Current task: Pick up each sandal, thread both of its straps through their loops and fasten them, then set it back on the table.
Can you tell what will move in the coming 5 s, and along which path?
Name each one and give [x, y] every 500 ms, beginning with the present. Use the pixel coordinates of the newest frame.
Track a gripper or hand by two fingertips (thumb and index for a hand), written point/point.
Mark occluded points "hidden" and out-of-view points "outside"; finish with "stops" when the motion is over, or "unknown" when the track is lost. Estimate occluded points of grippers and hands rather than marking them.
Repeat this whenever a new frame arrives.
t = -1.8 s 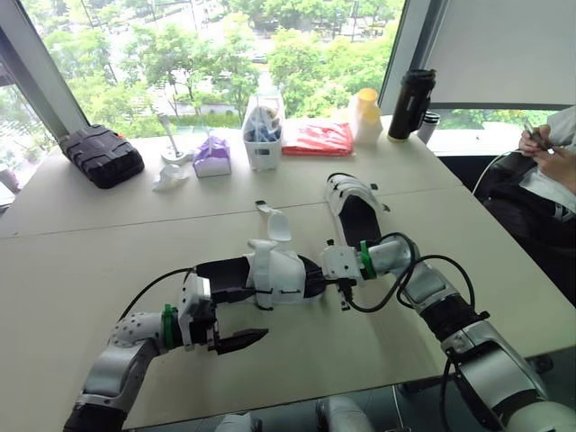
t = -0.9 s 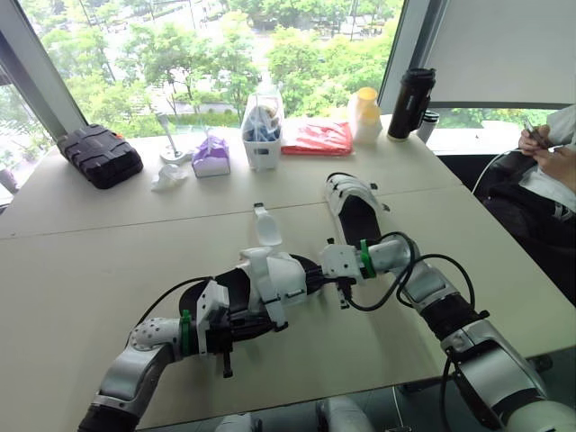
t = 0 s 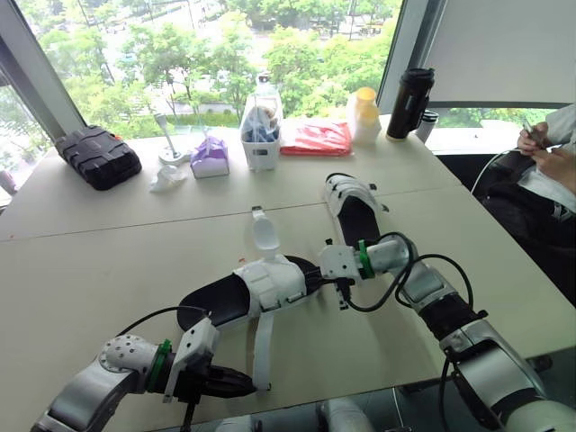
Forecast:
white sandal with black footbed: [254, 288] [254, 287] [253, 287] [253, 287] [254, 287] [254, 287] [253, 285] [251, 283] [251, 280] [251, 278] [250, 275]
left gripper: [254, 382]/[257, 389] [275, 349]/[277, 354] [263, 326]/[265, 331] [257, 311]/[258, 316] [274, 326]/[276, 330] [290, 341]/[294, 344] [288, 300]/[291, 302] [277, 259]/[280, 260] [264, 240]/[269, 244] [247, 219]/[255, 228] [229, 197]/[240, 212]

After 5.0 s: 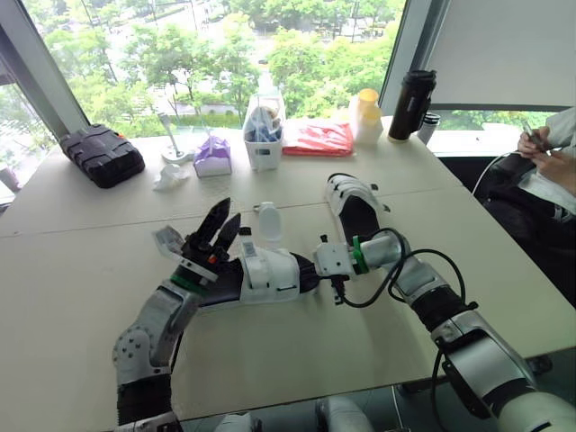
left gripper: [229, 197]/[240, 212] [237, 227]/[245, 235] [239, 238]/[243, 242] [244, 234]/[247, 236] [244, 226]/[246, 228] [237, 219]/[240, 221] [244, 226]/[248, 229] [250, 227]/[252, 230] [251, 218]/[253, 221] [252, 210]/[254, 212] [251, 216]/[255, 219]

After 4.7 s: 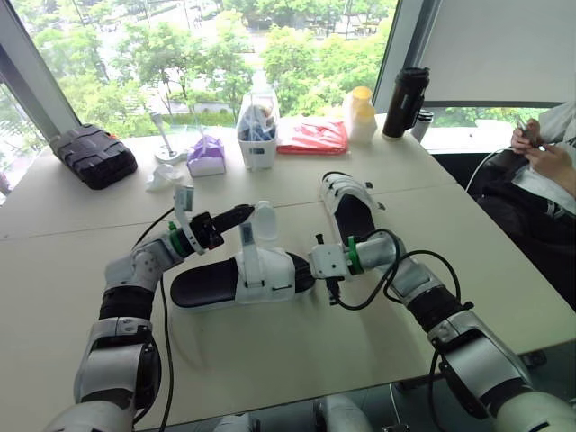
left gripper: [252, 206]/[255, 208] [250, 223]/[255, 226] [248, 239]/[255, 244] [229, 237]/[245, 246] [248, 212]/[251, 212] [278, 215]/[281, 217] [285, 218]/[288, 220] [272, 241]/[274, 242] [259, 235]/[262, 236] [271, 216]/[274, 217] [284, 197]/[287, 198]

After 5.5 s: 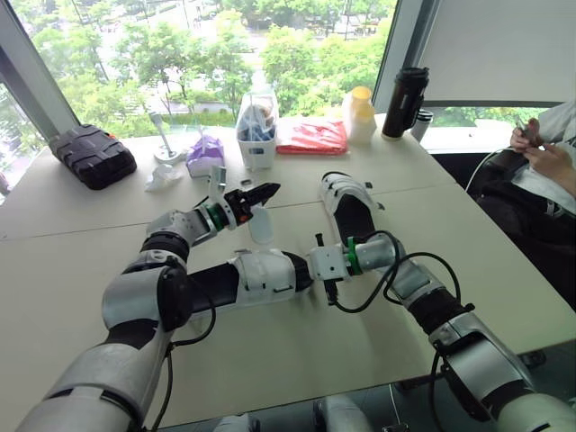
left gripper: [278, 184]/[281, 185] [272, 170]/[275, 172] [271, 171]/[274, 173] [292, 224]/[295, 227] [302, 280]/[307, 285] [300, 296]/[290, 332] [294, 305]/[284, 351] [283, 316]/[292, 347] [273, 327]/[300, 343] [290, 325]/[304, 333] [296, 319]/[300, 322]
hand on the right: [544, 144]/[525, 151] [539, 148]/[524, 152] [540, 148]/[524, 153] [544, 149]/[527, 155] [546, 151]/[529, 156] [546, 151]/[529, 157] [547, 152]/[529, 157] [549, 154]/[531, 158] stops

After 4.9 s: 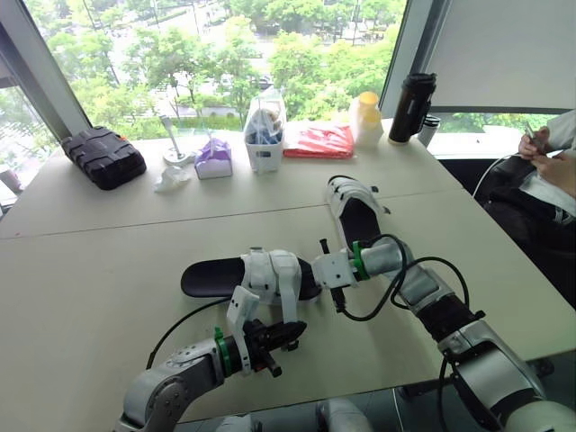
left gripper: [303, 323]/[307, 326] [267, 302]/[270, 305] [266, 257]/[269, 260] [285, 267]/[288, 270] [293, 272]/[296, 274] [297, 269]/[300, 272] [300, 277]/[302, 280] [292, 266]/[305, 294] [276, 248]/[288, 267] [280, 255]/[291, 273] [290, 261]/[294, 266]

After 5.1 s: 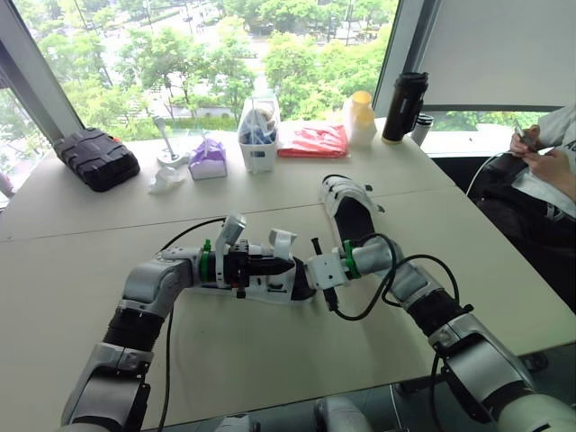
left gripper: [292, 262]/[295, 265] [291, 261]/[294, 264] [291, 258]/[293, 261] [291, 256]/[293, 259] [291, 256]/[294, 258] [291, 256]/[294, 258] [292, 256]/[294, 259] [292, 260]/[295, 262] [292, 263]/[295, 266] [292, 269]/[295, 273] [292, 275]/[296, 280]

